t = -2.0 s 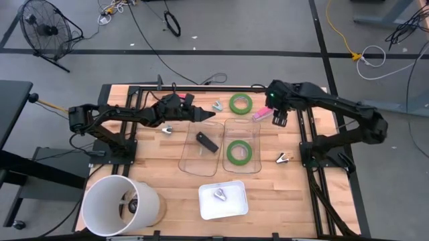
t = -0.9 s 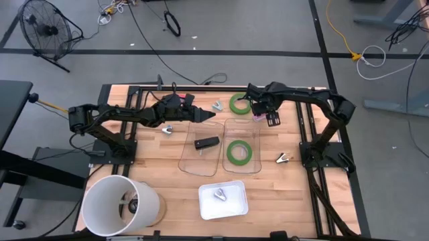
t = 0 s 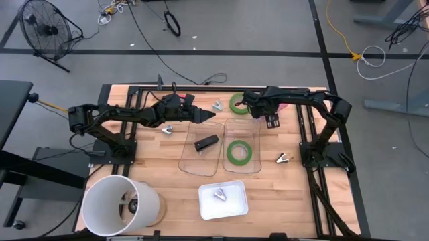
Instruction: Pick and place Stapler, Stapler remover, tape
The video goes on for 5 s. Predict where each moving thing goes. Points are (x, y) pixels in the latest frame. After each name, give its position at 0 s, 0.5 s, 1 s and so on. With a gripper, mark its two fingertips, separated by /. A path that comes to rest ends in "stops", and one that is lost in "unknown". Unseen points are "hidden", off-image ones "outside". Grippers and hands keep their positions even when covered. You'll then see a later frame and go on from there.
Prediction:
pink stapler: (272, 110) (269, 110) (267, 112) (267, 112) (268, 112) (270, 110) (272, 108) (273, 102) (273, 96) (242, 99) (221, 106)
robot's left gripper: (212, 112)/(216, 114) (212, 112)/(216, 114) (212, 113)/(216, 114) (212, 112)/(216, 114) (212, 112)/(216, 114) (212, 112)/(216, 114) (212, 112)/(216, 114) (211, 111)/(216, 113) (211, 111)/(216, 113) (214, 108)/(216, 111) (216, 104)/(216, 110)
robot's right gripper: (272, 115)/(271, 107) (266, 114)/(264, 106) (263, 113)/(261, 105) (265, 115)/(264, 107) (264, 116)/(262, 109) (264, 115)/(262, 108) (266, 115)/(265, 111) (263, 111)/(263, 107) (260, 97)/(261, 92) (236, 96)/(237, 91) (218, 101)/(219, 97)

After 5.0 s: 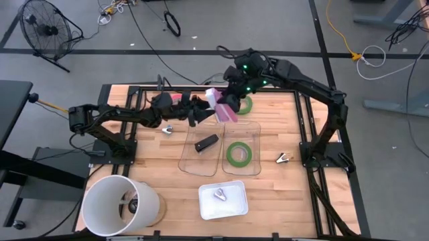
pink stapler: (221, 106) (215, 108) (217, 117) (216, 132) (206, 140) (197, 143) (197, 148) (202, 154) (206, 155) stops
robot's left gripper: (216, 104)/(216, 110) (217, 109)/(216, 113) (218, 117)/(217, 120) (219, 137)/(219, 139) (208, 145)/(209, 147) (195, 149)/(198, 150) (194, 153)/(197, 154) (201, 157)/(204, 159) (201, 153)/(209, 156) (204, 145)/(211, 146) (198, 119)/(205, 118)

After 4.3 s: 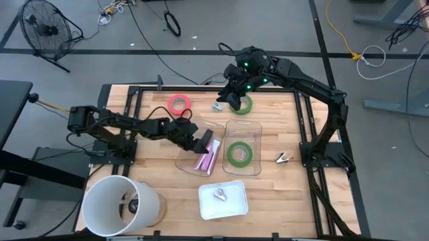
red tape roll: (179, 104) (179, 104) (179, 104) (179, 104) (179, 104) (178, 105) (177, 106) (179, 94) (182, 79) (186, 75) (186, 76)
robot's left gripper: (201, 150)/(209, 152) (203, 129)/(209, 129) (191, 115)/(199, 114) (178, 105)/(186, 113) (170, 104)/(176, 116) (175, 107)/(179, 119) (177, 115)/(178, 119) (177, 109)/(178, 111) (187, 89)/(188, 91) (193, 85)/(194, 88) (195, 87)/(198, 91)
robot's right gripper: (217, 100)/(218, 95) (218, 101)/(220, 96) (225, 99)/(228, 93) (223, 98)/(226, 92) (220, 95)/(224, 90) (218, 100)/(221, 95) (217, 103)/(220, 98) (217, 107)/(220, 102) (209, 99)/(212, 94) (200, 80)/(203, 77) (193, 82)/(198, 77)

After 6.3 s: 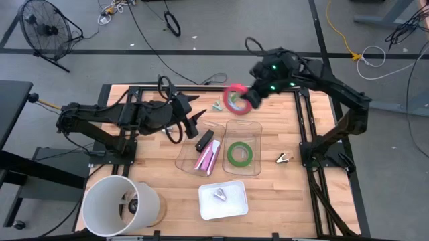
red tape roll: (237, 99) (249, 130) (246, 152) (239, 159) (239, 156) (239, 153) stops
robot's right gripper: (240, 96)/(241, 94) (251, 126)/(253, 123) (246, 153)/(247, 150) (238, 158)/(239, 156) (239, 153)/(241, 150) (239, 150)/(243, 142) (240, 136)/(244, 131) (240, 100)/(245, 97) (229, 99)/(234, 96) (231, 105)/(236, 102) (232, 112)/(237, 108)

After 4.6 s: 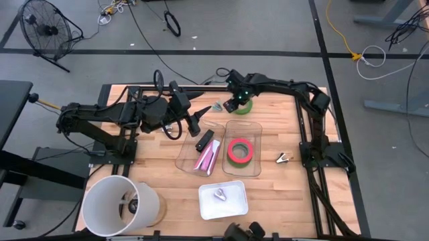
green tape roll: (241, 104) (241, 104) (241, 104) (242, 104) (243, 104) (244, 105) (248, 108) (249, 102) (245, 112) (243, 140) (244, 154)
robot's right gripper: (231, 108)/(236, 104) (232, 113)/(237, 109) (234, 112)/(237, 109) (233, 114)/(239, 108) (233, 114)/(239, 108) (235, 113)/(241, 107) (242, 116)/(245, 113) (239, 106)/(241, 105) (238, 119)/(239, 117) (236, 153)/(237, 150) (238, 162)/(239, 159)

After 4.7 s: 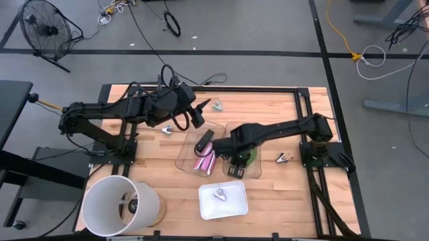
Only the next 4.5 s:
robot's right gripper: (238, 162)/(239, 160) (237, 161)/(238, 159) (238, 161)/(240, 157) (238, 159)/(241, 151) (227, 125)/(231, 120) (220, 106)/(225, 101) (215, 107)/(220, 102) (216, 103)/(222, 99) (215, 104)/(220, 100) (214, 106)/(216, 104)

